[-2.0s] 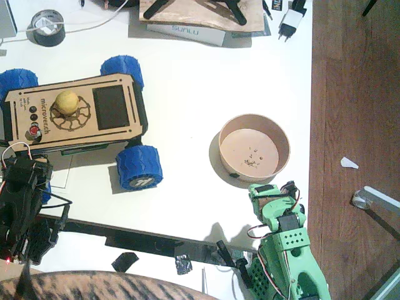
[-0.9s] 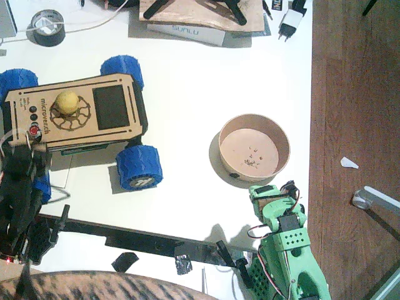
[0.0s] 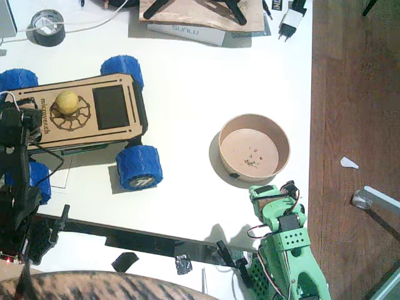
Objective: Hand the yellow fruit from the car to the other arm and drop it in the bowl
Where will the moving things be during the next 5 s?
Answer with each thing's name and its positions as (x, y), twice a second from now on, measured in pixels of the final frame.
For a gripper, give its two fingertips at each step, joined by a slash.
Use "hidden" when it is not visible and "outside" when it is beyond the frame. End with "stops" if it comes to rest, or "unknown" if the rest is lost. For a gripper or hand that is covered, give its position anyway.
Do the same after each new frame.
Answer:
left gripper: (33, 117)/(33, 111) (35, 113)/(35, 100) (44, 114)/(45, 94) (52, 113)/(54, 91) (62, 112)/(66, 89) (68, 114)/(72, 91) (69, 114)/(74, 92) (68, 114)/(73, 92) (64, 114)/(68, 91) (61, 114)/(63, 91) (63, 114)/(66, 93)

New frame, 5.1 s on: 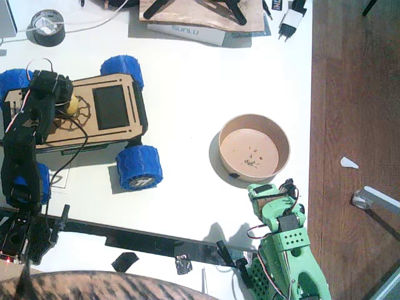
yellow fruit: (67, 104) (67, 105) (66, 105) (66, 119) (65, 139) (97, 166) (115, 190) (119, 192) (124, 189) (131, 184) (137, 181)
left gripper: (63, 114)/(66, 93) (63, 114)/(66, 95) (62, 115)/(66, 96) (60, 128)/(65, 109) (57, 147)/(63, 129) (87, 175)/(94, 155) (107, 200)/(112, 178) (110, 202)/(116, 180) (116, 199)/(120, 177) (123, 195)/(127, 172) (130, 191)/(133, 169)
right gripper: (252, 190)/(251, 186) (252, 190)/(251, 186) (252, 190)/(251, 186) (252, 189)/(250, 185) (251, 188)/(249, 183) (239, 185)/(236, 181) (214, 189)/(209, 190) (193, 195)/(185, 203) (177, 194)/(163, 214) (160, 188)/(145, 216) (145, 176)/(131, 204)

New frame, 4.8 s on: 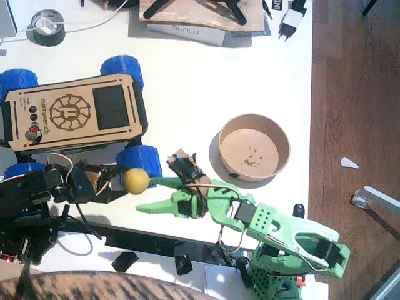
yellow fruit: (136, 181) (140, 181) (141, 181) (141, 182) (140, 182) (140, 182) (141, 182) (141, 181) (140, 178) (140, 176) (143, 174)
left gripper: (129, 191)/(132, 169) (133, 192)/(136, 169) (134, 192)/(136, 169) (134, 192)/(136, 170) (134, 193)/(136, 170) (134, 193)/(136, 170) (134, 193)/(137, 169) (134, 192)/(137, 168) (134, 189)/(136, 166) (134, 188)/(135, 163) (135, 188)/(133, 155)
right gripper: (149, 180)/(136, 208) (139, 171)/(124, 199) (136, 167)/(118, 192) (142, 176)/(122, 196) (144, 179)/(124, 196) (145, 176)/(126, 191) (147, 174)/(129, 187) (148, 173)/(131, 184) (146, 170)/(132, 178) (145, 170)/(132, 176) (148, 168)/(136, 173)

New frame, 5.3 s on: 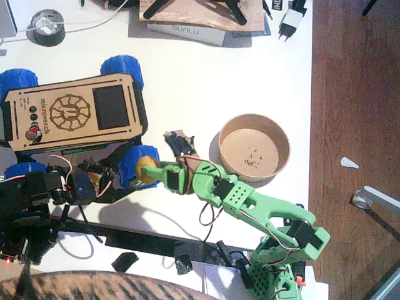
yellow fruit: (148, 169) (176, 156) (216, 139) (243, 128) (249, 131) (250, 139) (249, 146) (251, 139) (251, 132) (246, 132) (245, 132)
left gripper: (136, 189)/(130, 142) (96, 173)/(90, 141) (63, 169)/(61, 152) (53, 173)/(54, 164) (53, 173)/(54, 167) stops
right gripper: (152, 165)/(141, 169) (180, 154)/(170, 152) (220, 140)/(213, 132) (247, 133)/(244, 121) (252, 137)/(251, 123) (254, 142)/(254, 123) (254, 141)/(256, 109) (261, 139)/(261, 117) (265, 142)/(263, 129) (255, 162)/(252, 153) (251, 180)/(248, 174)

